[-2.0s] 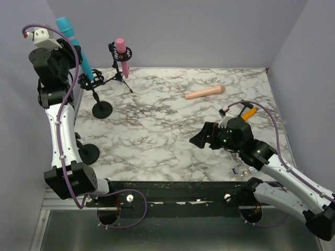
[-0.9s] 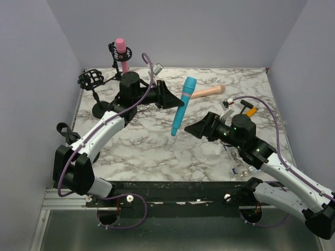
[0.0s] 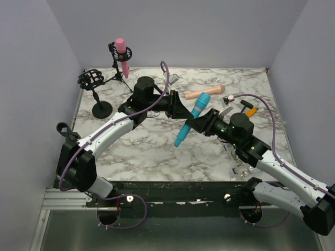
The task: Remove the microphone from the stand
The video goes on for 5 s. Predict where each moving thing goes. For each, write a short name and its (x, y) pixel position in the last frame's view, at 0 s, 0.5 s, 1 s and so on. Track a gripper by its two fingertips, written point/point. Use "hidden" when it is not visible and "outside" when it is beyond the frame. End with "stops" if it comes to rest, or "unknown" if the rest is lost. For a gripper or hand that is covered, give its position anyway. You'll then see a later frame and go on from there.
blue microphone: (192, 119) (188, 122) (195, 117) (210, 111) (208, 107) stops
robot's left gripper: (192, 115)/(193, 116) (185, 110)/(194, 115) (154, 89)/(171, 98) (147, 99)/(164, 111) (146, 97)/(163, 109) (144, 96)/(162, 108) (143, 96)/(161, 108) (143, 96)/(161, 108) (143, 96)/(161, 108) (140, 97)/(158, 103) (99, 95)/(112, 84)
robot's right gripper: (187, 122)/(190, 122) (183, 123)/(187, 125) (191, 113)/(195, 117) (208, 110)/(210, 116) (206, 106)/(207, 111) (205, 103)/(206, 109) (205, 98)/(205, 109) (206, 101)/(208, 117) (196, 107)/(207, 115) (182, 137)/(194, 137) (183, 140)/(193, 139)

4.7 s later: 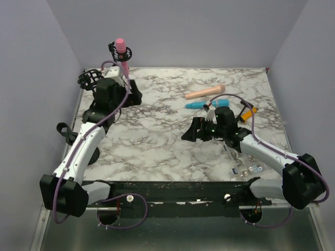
black round-base stand with shock mount: (96, 94) (96, 94) (96, 94) (96, 94) (103, 93) (130, 99) (144, 110) stops
robot's left gripper: (123, 96)/(142, 94) (90, 95)/(97, 81) (96, 95)/(95, 80) (91, 88)/(90, 83) (96, 86)/(96, 86) (126, 95)/(126, 95) (141, 113)/(141, 113) (133, 107)/(135, 105) (124, 101)/(131, 94) (103, 79)/(118, 76) (109, 92)/(124, 90)
robot's right gripper: (182, 137)/(194, 136) (183, 141)/(193, 140) (183, 140)/(193, 138) (183, 139)/(194, 138) (183, 139)/(194, 137) (184, 141)/(195, 139) (183, 134)/(194, 134) (179, 135)/(189, 137) (173, 128)/(183, 131) (155, 91)/(164, 98) (146, 84)/(155, 92)

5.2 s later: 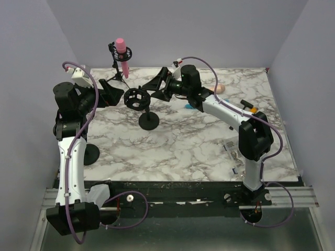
black round-base stand with shock mount: (142, 109) (142, 109) (142, 111) (143, 115) (144, 115) (144, 115) (144, 115) (144, 115) (137, 113) (103, 110) (88, 114)
robot's left gripper: (107, 90)/(123, 90) (107, 90)/(123, 90) (107, 90)/(122, 90) (107, 90)/(123, 90) (119, 91)/(134, 94) (126, 96)/(141, 100) (130, 101)/(142, 104) (130, 104)/(137, 106) (123, 104)/(125, 104) (84, 105)/(86, 104) (70, 110)/(72, 109)
robot's right gripper: (143, 88)/(151, 96) (143, 90)/(149, 96) (144, 95)/(149, 100) (144, 103)/(151, 108) (144, 99)/(155, 104) (160, 107)/(173, 108) (173, 130)/(187, 130) (173, 130)/(187, 130) (174, 132)/(188, 132) stops

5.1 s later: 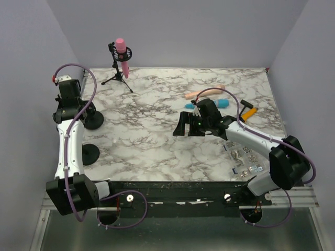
robot's left gripper: (70, 111)/(72, 110) (66, 112)/(78, 107) (62, 105)/(82, 96) (93, 93)/(110, 91) (106, 90)/(120, 89) (111, 90)/(123, 88) (114, 89)/(124, 86) (114, 65)/(118, 57) (112, 60)/(116, 49) (118, 30)/(137, 29) (111, 35)/(128, 34)
robot's right gripper: (174, 134)/(188, 135) (173, 135)/(187, 136) (170, 132)/(184, 133) (149, 97)/(160, 97) (133, 83)/(143, 79) (132, 80)/(142, 78) (146, 87)/(157, 88) (165, 108)/(176, 107) (171, 107)/(183, 104) (172, 111)/(185, 108) (169, 113)/(184, 110)

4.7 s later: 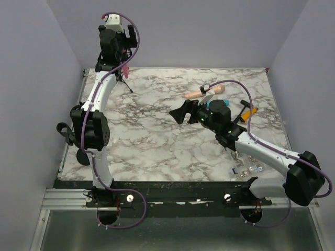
pink microphone: (123, 58) (123, 58) (123, 58) (123, 58) (123, 56) (120, 44) (111, 20) (133, 61) (161, 110) (172, 126) (171, 128)
robot's left gripper: (115, 33)/(133, 33) (112, 39)/(127, 38) (113, 42)/(127, 40) (115, 44)/(126, 42) (118, 45)/(126, 44) (112, 29)/(122, 29) outside (128, 43)/(137, 45) (167, 102)/(171, 106) (177, 109)/(180, 112) (177, 110)/(181, 113)
robot's right gripper: (170, 112)/(184, 108) (169, 113)/(184, 110) (169, 113)/(184, 110) (169, 113)/(184, 110) (169, 113)/(184, 110) (169, 113)/(184, 110) (166, 111)/(181, 108) (168, 117)/(182, 115) (171, 140)/(181, 135) (171, 129)/(178, 123) (170, 128)/(172, 126)

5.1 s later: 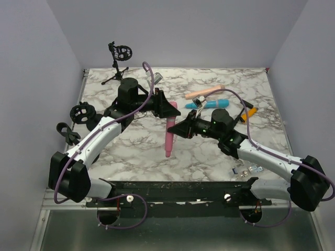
pink microphone: (171, 129) (187, 125) (203, 122) (212, 117) (210, 112) stops
robot's left gripper: (177, 110)/(181, 113) (155, 98)/(169, 103) (147, 97)/(162, 100) (144, 95)/(159, 97) (141, 94)/(155, 94) (141, 94)/(155, 94) (140, 95)/(155, 95) (136, 95)/(151, 96) (111, 72)/(119, 62) (112, 60)/(114, 47) (121, 55)/(122, 43)
robot's right gripper: (170, 128)/(171, 127) (179, 125)/(183, 126) (212, 113)/(214, 118) (213, 113)/(214, 118) (212, 109)/(212, 119) (213, 104)/(215, 120) (191, 117)/(205, 124) (180, 135)/(194, 134) stops

